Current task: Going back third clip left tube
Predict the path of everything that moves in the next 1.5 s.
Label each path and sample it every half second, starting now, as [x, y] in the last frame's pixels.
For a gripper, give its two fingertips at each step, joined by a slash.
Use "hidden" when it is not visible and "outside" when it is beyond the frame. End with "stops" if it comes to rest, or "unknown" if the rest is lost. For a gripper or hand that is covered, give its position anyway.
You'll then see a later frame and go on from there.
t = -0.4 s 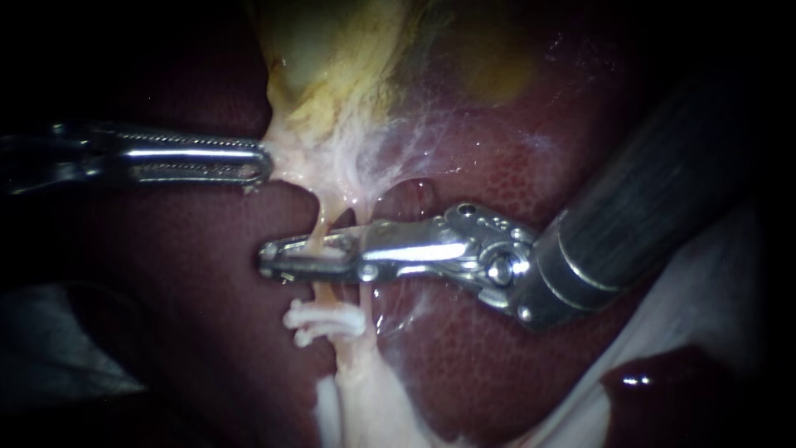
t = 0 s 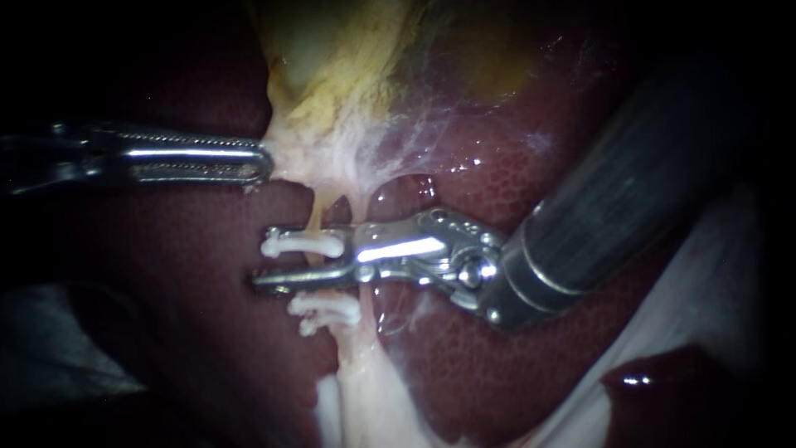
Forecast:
white surgical clip: [302, 245] [327, 234] [345, 233] [343, 234]
right gripper: [266, 233]/[251, 284] [296, 224]/[282, 274] [377, 227]/[371, 297] [445, 228]/[444, 305]

